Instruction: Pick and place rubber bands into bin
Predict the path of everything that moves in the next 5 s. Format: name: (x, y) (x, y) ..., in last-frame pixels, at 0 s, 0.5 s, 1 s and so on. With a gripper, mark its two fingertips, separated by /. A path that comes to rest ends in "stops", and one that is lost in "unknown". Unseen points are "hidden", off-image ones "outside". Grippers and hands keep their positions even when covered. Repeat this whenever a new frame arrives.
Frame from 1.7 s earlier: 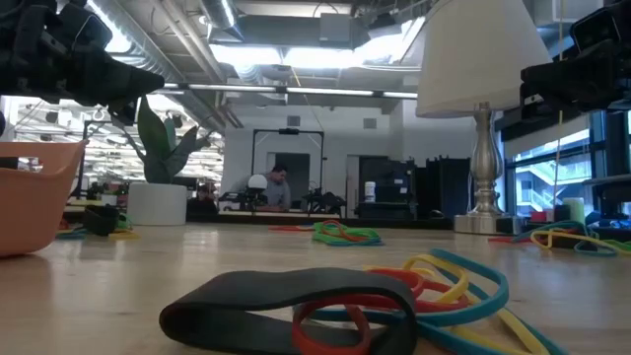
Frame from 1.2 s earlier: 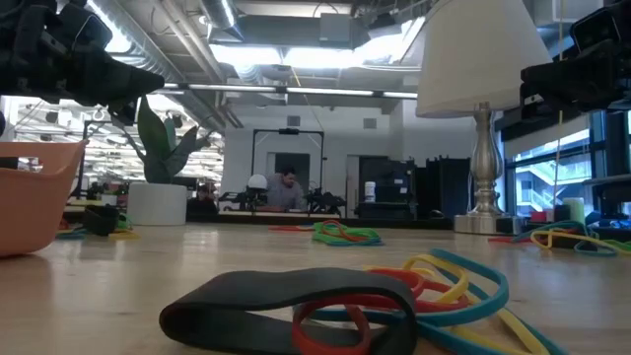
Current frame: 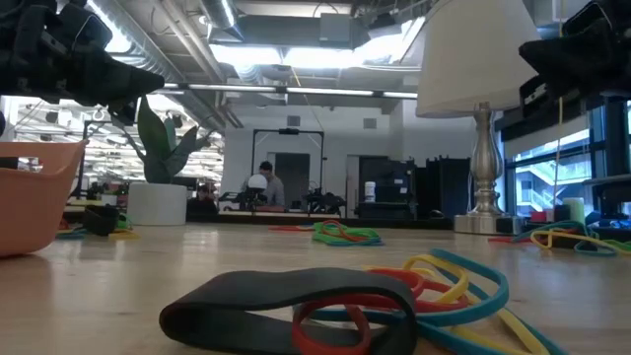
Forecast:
robot's left gripper: (162, 83)/(162, 82) (162, 83)/(162, 82) (162, 83)/(162, 82) (162, 83)/(162, 82) (162, 83)/(162, 82) (162, 83)/(162, 82) (162, 83)/(162, 82) (162, 82)/(162, 82) (163, 69)/(163, 68) (173, 58)/(173, 57) (208, 50)/(208, 50)
robot's right gripper: (524, 49)/(521, 52) (481, 44)/(481, 44) (460, 112)/(460, 112) (537, 193)/(534, 193) (540, 219)/(534, 218) (545, 243)/(538, 240) (534, 217)/(534, 217) (511, 161)/(511, 161) (520, 184)/(520, 184) (516, 184)/(516, 184) (538, 216)/(530, 215)

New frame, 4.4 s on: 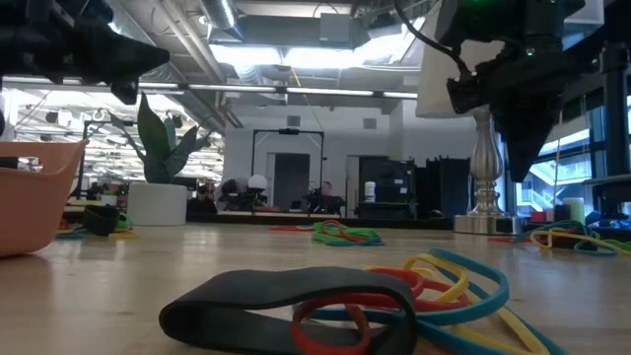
yellow rubber band: (574, 242) (574, 242) (578, 242) (582, 227) (580, 186) (571, 152) (549, 123) (560, 136) (597, 179) (618, 216) (615, 246)
blue rubber band: (566, 237) (566, 237) (566, 237) (567, 236) (573, 229) (575, 229) (557, 220) (547, 218) (549, 227) (550, 233) (550, 233)
robot's left gripper: (169, 57)/(169, 57) (205, 53)/(205, 53) (211, 33)/(211, 32) (211, 33)/(211, 33) (213, 36)/(213, 35) (215, 38)/(215, 38) stops
robot's right gripper: (516, 184)/(516, 184) (535, 211)/(528, 211) (558, 248)/(546, 245) (566, 219)/(566, 219) (568, 140)/(568, 140) (566, 105)/(566, 105) (531, 65)/(531, 65) (541, 78)/(541, 78) (588, 120)/(588, 120) outside (608, 174)/(611, 177)

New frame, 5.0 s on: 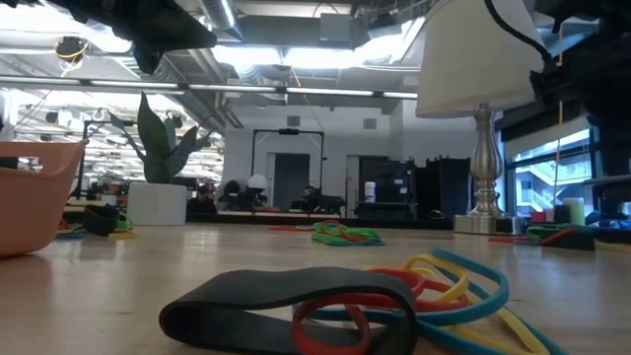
blue rubber band: (550, 233) (550, 233) (550, 233) (550, 233) (547, 221) (537, 179) (480, 117) (423, 72) (366, 27) (336, 30) (315, 40)
robot's left gripper: (216, 41)/(216, 41) (217, 45)/(217, 44) (217, 45)/(217, 44) (217, 45)/(217, 44) (217, 45)/(217, 44) (217, 45)/(217, 45) (218, 44)/(219, 35) (227, 16)/outside outside outside outside
robot's right gripper: (608, 174)/(611, 177) (553, 190)/(559, 190) (551, 220)/(558, 219) (547, 244)/(555, 244) (536, 212)/(537, 211) (534, 145)/(534, 145) (486, 84)/(486, 84) (357, 18)/(357, 18) outside outside outside

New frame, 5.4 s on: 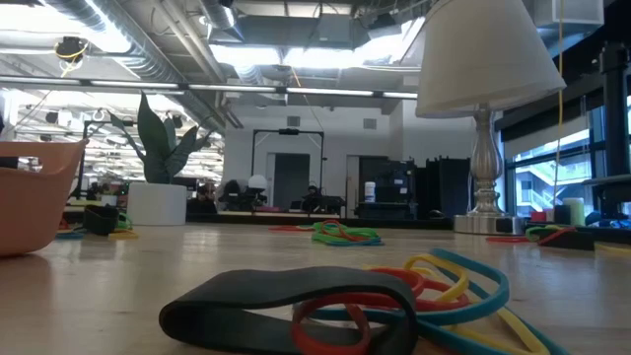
blue rubber band: (308, 34) (185, 17) hidden hidden hidden hidden hidden hidden hidden hidden hidden
robot's left gripper: outside outside outside outside outside outside outside outside (108, 110)/(111, 108) (116, 164)/(110, 163) (118, 194)/(111, 194)
robot's right gripper: outside (418, 13)/(419, 23) (502, 80)/(502, 85) (502, 72)/(501, 77) (502, 72)/(501, 77) (502, 71)/(500, 76) (501, 70)/(500, 75) (501, 70)/(500, 75) (478, 64)/(478, 68) (456, 84)/(458, 87) (449, 87)/(451, 91)

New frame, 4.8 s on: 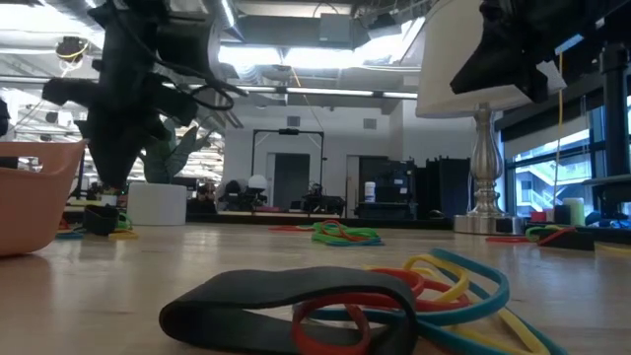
wide black rubber band: (101, 220) (101, 220) (109, 193) (122, 148) (43, 51) (4, 63) hidden hidden hidden hidden hidden
robot's left gripper: (118, 189)/(111, 189) (113, 203)/(104, 203) (98, 220)/(96, 220) (127, 146)/(127, 146) (33, 63)/(33, 63) outside outside (137, 45)/(137, 45) (145, 72)/(145, 72) (142, 39)/(142, 39) (142, 41)/(142, 41)
robot's right gripper: (449, 88)/(451, 92) (449, 87)/(451, 91) (450, 88)/(451, 91) (450, 88)/(452, 92) (452, 89)/(453, 92) (455, 89)/(456, 92) (444, 71)/(445, 76) (340, 47)/(342, 50) (302, 135)/(305, 136) (322, 206)/(325, 206) (318, 220)/(334, 220)

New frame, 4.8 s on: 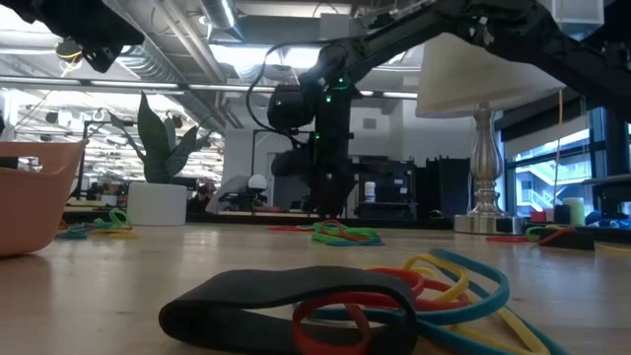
yellow rubber band: hidden hidden (325, 216) (328, 177) (323, 101) (321, 14) (294, 10) (281, 8) hidden hidden hidden
robot's left gripper: (142, 41)/(142, 41) (142, 41)/(142, 41) (142, 38)/(142, 38) (178, 35)/(177, 35) outside outside (316, 4)/outside outside (290, 4)/(290, 4) outside outside
robot's right gripper: (321, 221)/(331, 220) (318, 228)/(339, 227) (329, 232)/(330, 232) (337, 146)/(337, 146) (337, 85)/(337, 85) (337, 9)/(337, 9) outside outside outside outside (364, 67)/(370, 74)

